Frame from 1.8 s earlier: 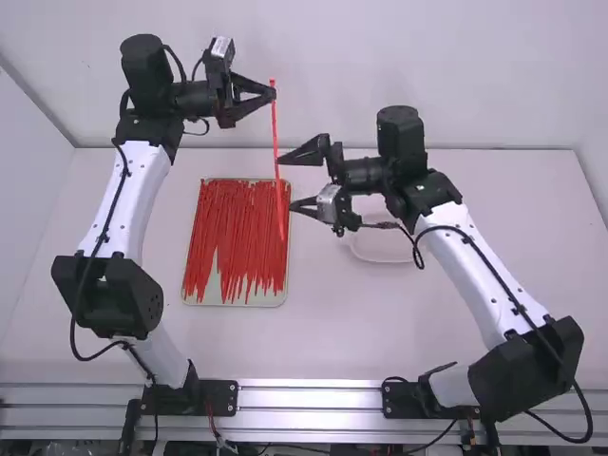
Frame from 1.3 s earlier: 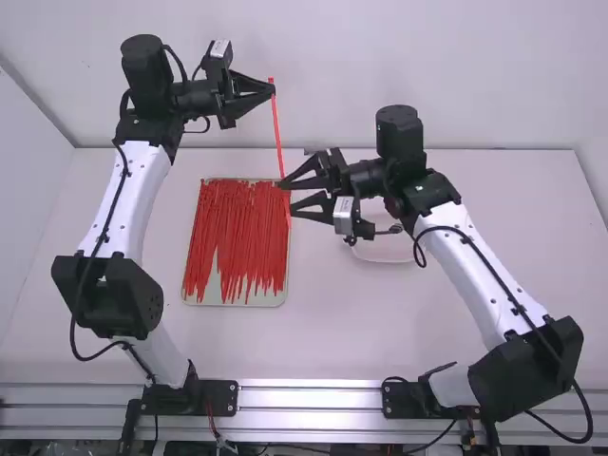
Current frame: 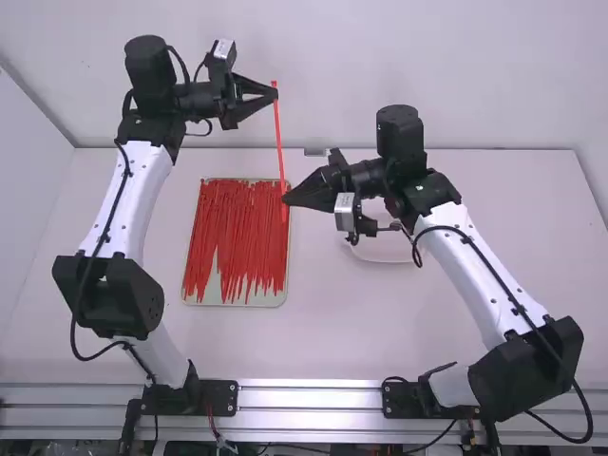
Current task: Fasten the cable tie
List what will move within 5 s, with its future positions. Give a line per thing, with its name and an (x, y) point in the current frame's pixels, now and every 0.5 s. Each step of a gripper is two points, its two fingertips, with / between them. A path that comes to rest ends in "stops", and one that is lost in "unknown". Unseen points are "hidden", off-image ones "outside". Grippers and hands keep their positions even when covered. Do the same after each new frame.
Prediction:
red cable tie: (279, 152) (281, 152) (282, 153) (286, 147) (288, 136) (290, 134) (293, 138) (295, 142) (295, 145) stops
robot's left gripper: (278, 94)/(278, 94) (280, 107)/(280, 107) (280, 115)/(280, 115) (290, 125)/(290, 125) (290, 113)/(290, 113) (289, 111)/(289, 111) (292, 114)/(292, 114) (297, 121)/(297, 121) (297, 123)/(297, 123) (297, 123)/(297, 123) (303, 126)/(303, 126)
robot's right gripper: (284, 202)/(284, 202) (284, 196)/(284, 196) (286, 196)/(286, 196) (278, 175)/(278, 175) (287, 149)/(287, 149) (290, 149)/(290, 149) (294, 148)/(294, 148) (294, 152)/(294, 152) stops

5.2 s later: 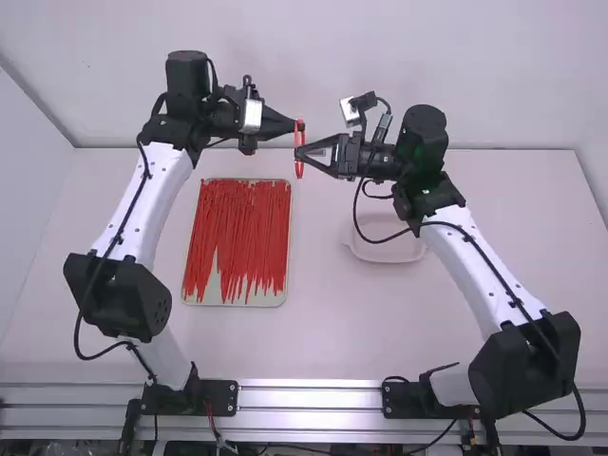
red cable tie: (299, 148) (299, 144) (297, 144) (297, 145) (299, 146) (301, 148) (303, 150) (306, 153) (308, 157) (311, 164) (315, 170)
robot's left gripper: (304, 127)/(304, 127) (303, 120)/(303, 120) (294, 118)/(294, 118) (299, 122)/(299, 122) (303, 125)/(303, 125) (303, 130)/(303, 130) (309, 135)/(309, 135) (308, 143)/(308, 143) (310, 144)/(310, 144) (312, 151)/(312, 151) (320, 157)/(320, 157)
robot's right gripper: (296, 153)/(296, 153) (296, 153)/(296, 153) (296, 154)/(296, 154) (297, 152)/(297, 152) (297, 151)/(297, 151) (303, 147)/(303, 147) (305, 143)/(305, 143) (308, 142)/(308, 142) (310, 137)/(311, 138) (315, 135)/(317, 137) (310, 139)/(311, 141)

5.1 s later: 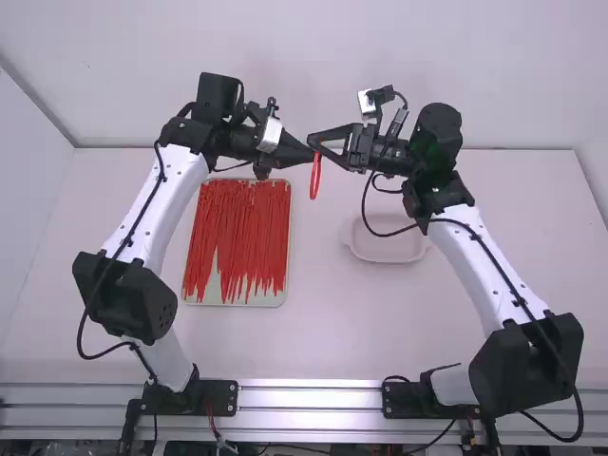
red cable tie: (315, 171) (315, 172) (314, 175) (314, 177) (317, 173) (318, 157) (319, 149) (318, 144) (348, 163) (377, 194) (383, 220)
robot's left gripper: (321, 158)/(321, 158) (319, 158)/(319, 158) (318, 165)/(318, 165) (318, 181)/(318, 181) (318, 201)/(318, 201) (318, 181)/(318, 181) (320, 171)/(320, 171) (321, 175)/(321, 175) (310, 173)/(321, 179) (272, 200)/(289, 200) (274, 199)/(288, 203)
robot's right gripper: (309, 140)/(311, 142) (313, 139)/(313, 139) (310, 143)/(310, 143) (311, 139)/(311, 139) (315, 137)/(315, 137) (323, 140)/(333, 144) (312, 154)/(318, 153) (316, 154)/(316, 154) (351, 170)/(351, 170) (372, 205)/(372, 205) (382, 221)/(382, 221)

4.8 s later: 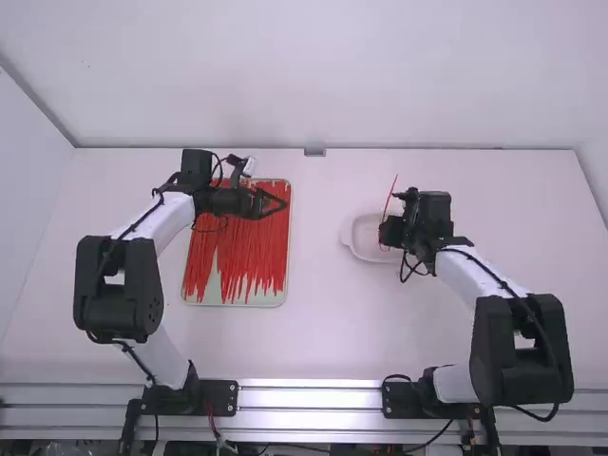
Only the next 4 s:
red cable tie: (386, 218) (380, 223) (374, 232) stops
robot's left gripper: (272, 202)/(287, 205) (275, 197)/(288, 202) (273, 201)/(287, 204) (257, 199)/(278, 203) (244, 199)/(264, 206) (223, 208)/(237, 212) (205, 246)/(206, 246) (206, 272)/(206, 272) (202, 266)/(202, 266)
robot's right gripper: (379, 224)/(379, 224) (376, 228)/(376, 228) (364, 229)/(395, 241) (366, 210)/(399, 219) (406, 210)/(434, 213) (425, 214)/(442, 215) (429, 251)/(431, 251) (425, 275)/(425, 275) (431, 264)/(431, 264)

